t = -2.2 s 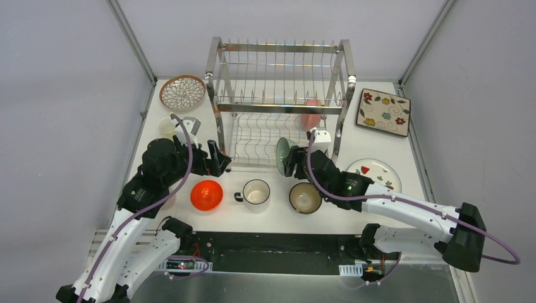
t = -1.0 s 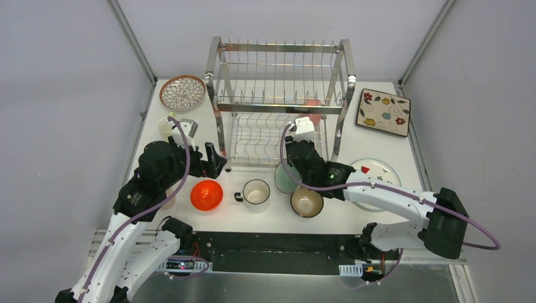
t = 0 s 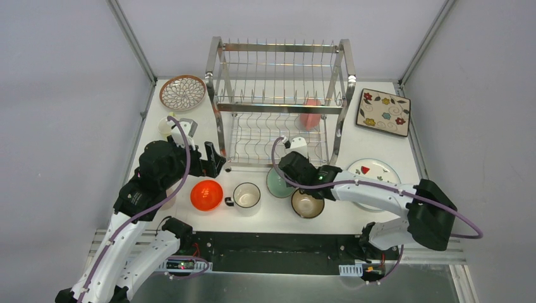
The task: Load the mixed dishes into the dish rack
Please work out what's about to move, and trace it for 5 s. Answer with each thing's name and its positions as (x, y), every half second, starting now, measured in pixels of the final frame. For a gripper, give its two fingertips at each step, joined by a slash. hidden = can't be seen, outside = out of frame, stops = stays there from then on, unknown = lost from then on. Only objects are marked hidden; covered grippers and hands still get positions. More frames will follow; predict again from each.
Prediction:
pale green bowl: (281, 182) (281, 180) (279, 175) (266, 177) (258, 174) (251, 171) (250, 168) (251, 166) (253, 162) stops
robot's left gripper: (202, 152)/(226, 157) (203, 152)/(227, 157) (216, 157)/(234, 161) (233, 162)/(242, 163) (238, 165)/(242, 166) (239, 166)/(240, 166) (236, 168)/(237, 168) (242, 166)/(242, 166) (245, 162)/(245, 162) (247, 162)/(247, 162) (247, 168)/(248, 168)
robot's right gripper: (288, 174)/(297, 172) (297, 173)/(297, 173) (297, 168)/(297, 168) (279, 171)/(279, 171) (270, 165)/(270, 165) (265, 162)/(266, 162) (256, 162)/(277, 159) (261, 164)/(278, 163) (257, 164)/(273, 164) (257, 165)/(267, 165) (258, 167)/(267, 169)

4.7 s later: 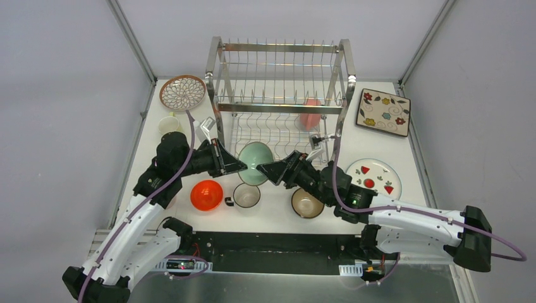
pale green bowl: (255, 163) (257, 165) (265, 164) (274, 160) (275, 156) (278, 150) (283, 148) hidden (307, 141) (310, 139) (312, 139)
robot's left gripper: (247, 164)/(247, 164) (247, 168)/(249, 167) (242, 171)/(250, 168) (219, 158)/(240, 160) (204, 154)/(228, 159) stops
robot's right gripper: (258, 165)/(267, 166) (259, 166)/(269, 169) (266, 164)/(277, 168) (274, 161)/(287, 165) (273, 155)/(288, 158) (276, 153)/(293, 154) (280, 150)/(297, 148) (286, 144)/(304, 139) (295, 144)/(311, 136) (303, 142)/(317, 132) (309, 144)/(321, 134)

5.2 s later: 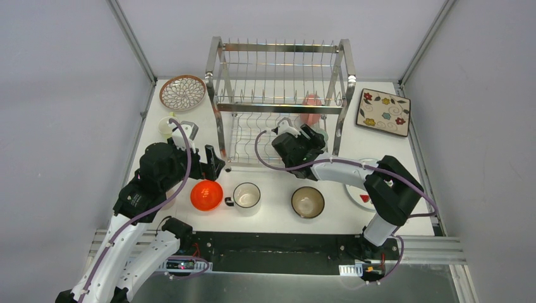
robot's right gripper: (309, 144)/(321, 135) (306, 152)/(324, 139) (301, 155)/(320, 141) (300, 152)/(314, 142) (293, 147)/(302, 139) (298, 142)/(305, 136) (299, 147)/(308, 140) (291, 166)/(304, 160) (292, 178)/(306, 177) (301, 188)/(316, 189) (274, 187)/(286, 186)

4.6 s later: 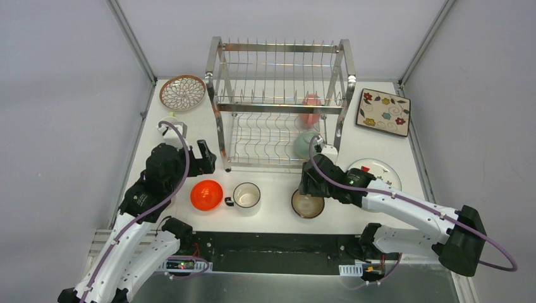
white mug with black handle: (246, 198) (246, 198) (246, 198) (247, 198) (252, 196) (256, 196) (258, 195) (260, 194) (260, 194) (261, 193) (262, 187)
robot's left gripper: (190, 156)/(215, 154) (199, 160)/(222, 161) (217, 166)/(234, 171) (231, 169)/(241, 175) (237, 174)/(244, 179) (243, 181)/(251, 187) (251, 184)/(257, 193) (263, 198)/(266, 210) (264, 201)/(266, 211) (265, 207)/(265, 208) (267, 192)/(268, 193)
robot's right gripper: (300, 187)/(315, 188) (268, 188)/(280, 187) (254, 193)/(265, 191) (258, 190)/(262, 190) (265, 187)/(265, 187) (266, 186)/(268, 185) (277, 179)/(286, 177) (290, 174)/(300, 174) (292, 175)/(302, 175) (296, 175)/(305, 174) (287, 179)/(299, 176)

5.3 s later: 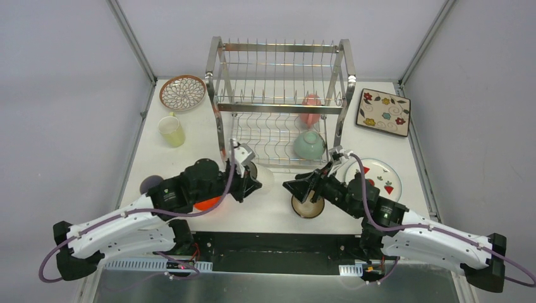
white mug with black handle: (258, 178) (237, 166) (238, 161) (240, 156) (243, 155) (250, 156) (256, 157) (259, 151) (262, 141) (266, 127) (271, 116)
robot's left gripper: (262, 182)/(262, 182) (239, 166)/(239, 166) (239, 160)/(239, 161) (237, 155)/(237, 155) (230, 153)/(232, 155) (219, 155)/(232, 158) (210, 152)/(234, 160) (211, 151)/(236, 166) (197, 148)/(223, 163) (193, 148)/(220, 163) (191, 149)/(218, 164)
robot's right gripper: (284, 183)/(295, 177) (264, 191)/(272, 181) (241, 185)/(245, 178) (231, 176)/(231, 173) (233, 176)/(233, 175) (240, 176)/(241, 175) (252, 178)/(254, 178) (257, 166)/(259, 165) (262, 158)/(264, 156) (269, 146)/(272, 145) (273, 132)/(276, 132)

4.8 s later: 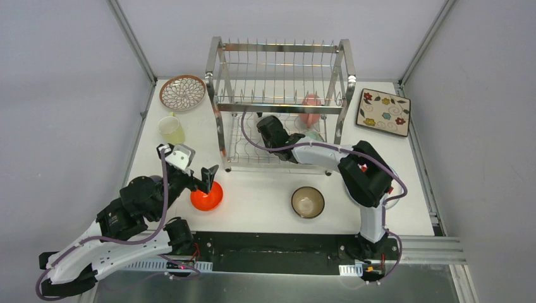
white mug with black handle: (268, 120) (275, 112) (281, 109) (284, 108) stops
robot's left gripper: (191, 148)/(218, 163) (192, 150)/(219, 166) (193, 150)/(219, 167) (194, 151)/(219, 167) (194, 151)/(220, 168) (194, 151)/(220, 168) (189, 150)/(217, 165) (182, 149)/(211, 161) (181, 148)/(210, 158) (171, 149)/(202, 153) (157, 136)/(191, 139)
robot's right gripper: (270, 139)/(273, 138) (278, 128)/(280, 127) (280, 125)/(284, 125) (285, 123)/(288, 123) (285, 124)/(290, 124) (280, 131)/(290, 129) (279, 152)/(288, 147) (280, 161)/(289, 155) (277, 175)/(286, 169) (275, 183)/(291, 174) (277, 186)/(296, 174)

